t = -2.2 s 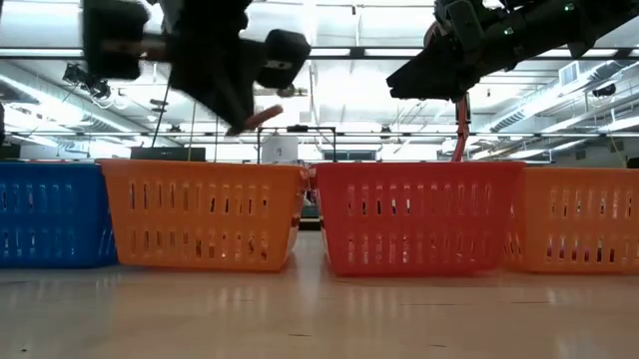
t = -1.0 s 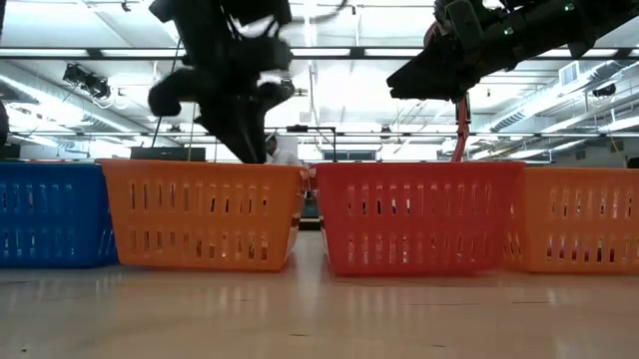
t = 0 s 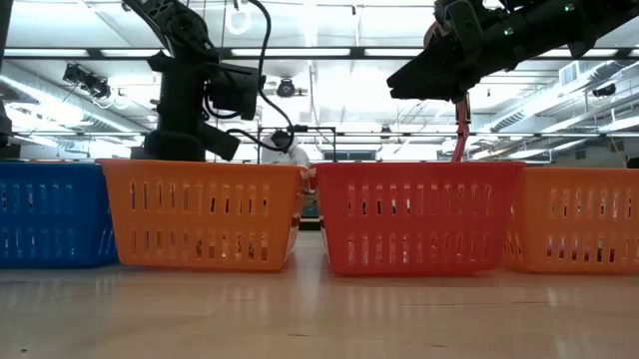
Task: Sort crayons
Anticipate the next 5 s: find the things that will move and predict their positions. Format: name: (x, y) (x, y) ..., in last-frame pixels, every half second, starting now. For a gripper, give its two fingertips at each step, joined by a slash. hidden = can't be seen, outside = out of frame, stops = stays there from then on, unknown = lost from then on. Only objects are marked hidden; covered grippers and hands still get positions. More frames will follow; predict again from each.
red crayon: hidden hidden hidden hidden hidden hidden (299, 148) (363, 137) (439, 130) (478, 146) hidden
robot's left gripper: (171, 214)/(171, 215) (134, 229)/(132, 230) (149, 218)/(150, 219) (136, 243)/(136, 245) (136, 244)/(136, 244) (195, 196)/(195, 196) (280, 158)/(280, 158) (370, 131)/(369, 132) (452, 126)/(452, 129) (487, 156)/(485, 161) (495, 139)/(488, 161)
robot's right gripper: (388, 84)/(392, 94) (390, 88)/(393, 99) (390, 88)/(393, 98) (389, 87)/(393, 97) (389, 87)/(393, 97) (390, 88)/(394, 99) (400, 104)/(412, 109) (404, 109)/(417, 112) (408, 113)/(422, 115) stops

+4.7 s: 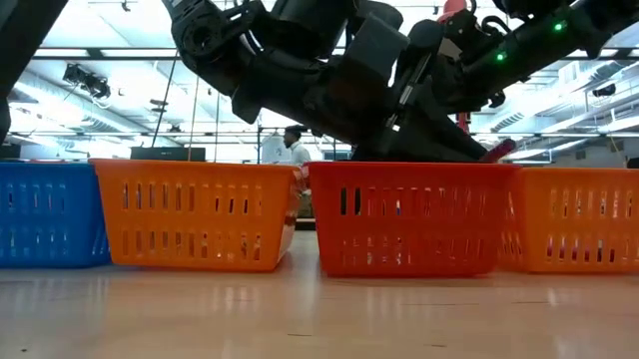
robot's left gripper: (489, 156)/(486, 164) (493, 102)/(490, 126) (392, 116)/(389, 124) (290, 180)/(290, 180) (237, 200)/(237, 200) (252, 215)/(253, 216) (231, 238)/(231, 240) (235, 216)/(235, 217) (230, 234)/(230, 235) (224, 243)/(224, 243) (242, 222)/(242, 222)
robot's right gripper: (409, 113)/(424, 114) (409, 113)/(423, 115) (411, 116)/(424, 118) (407, 129)/(418, 135) (407, 126)/(418, 133) stops

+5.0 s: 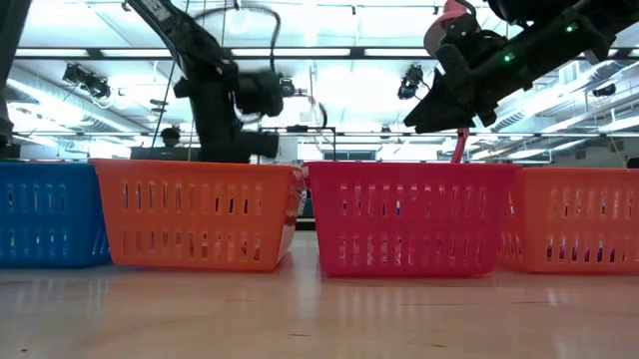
pinkish red crayon: hidden (335, 143) (357, 117) (385, 85) (412, 52) (418, 47) (419, 52) (425, 64) (447, 86) (498, 143) hidden
robot's left gripper: (242, 222)/(242, 222) (321, 160)/(321, 160) (405, 101)/(405, 99) (428, 84)/(429, 81) (421, 48)/(422, 44) (420, 39)/(421, 36) (421, 50)/(422, 46) (420, 72)/(423, 62) (358, 16)/(352, 9) outside (278, 1)/outside
robot's right gripper: (405, 123)/(416, 130) (408, 126)/(419, 131) (411, 127)/(424, 131) (418, 110)/(426, 117) (427, 121)/(429, 131) (406, 86)/(409, 97) (404, 81)/(404, 83) (409, 89)/(410, 92) (443, 101)/(444, 106) (508, 164)/(514, 170) (554, 158)/(577, 177)

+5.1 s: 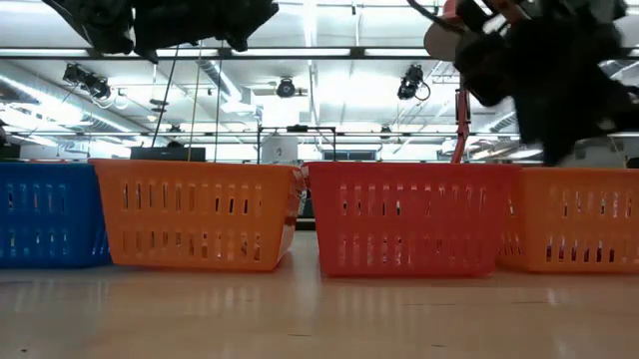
robot's left gripper: (278, 6)/outside (275, 57)/(269, 45) (250, 67)/(244, 54) (250, 73)/(245, 62) (251, 77)/(247, 68) (251, 77)/(247, 68) (250, 79)/(246, 70) (250, 79)/(246, 70) (250, 79)/(246, 70) (231, 60)/(229, 52) (227, 51)/(225, 42)
robot's right gripper: (528, 142)/(549, 161) (446, 160)/(459, 169) (392, 204)/(402, 206) (350, 229)/(361, 228) (356, 235)/(367, 235) (346, 231)/(347, 231) (341, 219)/(347, 219) (360, 236)/(367, 235) (362, 238)/(363, 238) (362, 214)/(363, 214) (365, 144)/(368, 147)

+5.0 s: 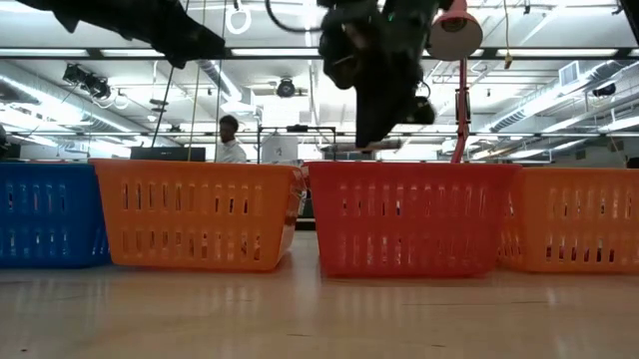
brown crayon: (360, 147) (393, 163) hidden hidden hidden hidden hidden hidden hidden hidden hidden
peach crayon: hidden hidden hidden hidden hidden hidden hidden (289, 145) (255, 155) hidden hidden
robot's left gripper: (227, 51)/(225, 42) (231, 30)/(230, 22) (231, 25)/(231, 16) (231, 27)/(231, 18) (231, 30)/(230, 21) (231, 30)/(230, 21) (231, 30)/(230, 22) (231, 31)/(230, 22) (231, 33)/(230, 24) (230, 35)/(230, 26) (230, 38)/(229, 30)
robot's right gripper: (365, 144)/(368, 147) (392, 162)/(398, 167) (361, 132)/(378, 149) (344, 179)/(357, 185) (351, 235)/(364, 235) (356, 243)/(362, 242) (341, 216)/(344, 216) (276, 127)/(279, 130) (237, 147)/(242, 153) (237, 140)/(249, 157) (351, 192)/(362, 194)

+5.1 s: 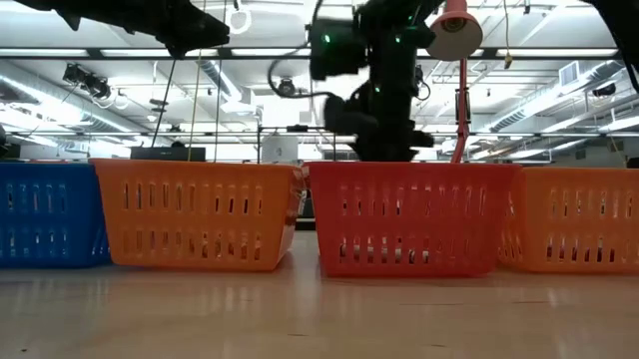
robot's left gripper: (230, 39)/(229, 30) (228, 45)/(228, 36) (228, 47)/(227, 38) (231, 33)/(231, 26) (234, 36)/(234, 33) (252, 64)/(252, 63) (251, 65)/(251, 64) (251, 65)/(251, 64) (251, 66)/(251, 66) (250, 67)/(251, 67) (247, 71)/(248, 71)
robot's right gripper: (375, 198)/(384, 198) (409, 219)/(417, 218) (421, 223)/(428, 220) (405, 235)/(411, 234) (364, 212)/(369, 212) (347, 217)/(355, 215) (353, 228)/(364, 226) (359, 241)/(367, 241) (366, 242)/(367, 242) (361, 227)/(363, 227) (351, 181)/(353, 182)

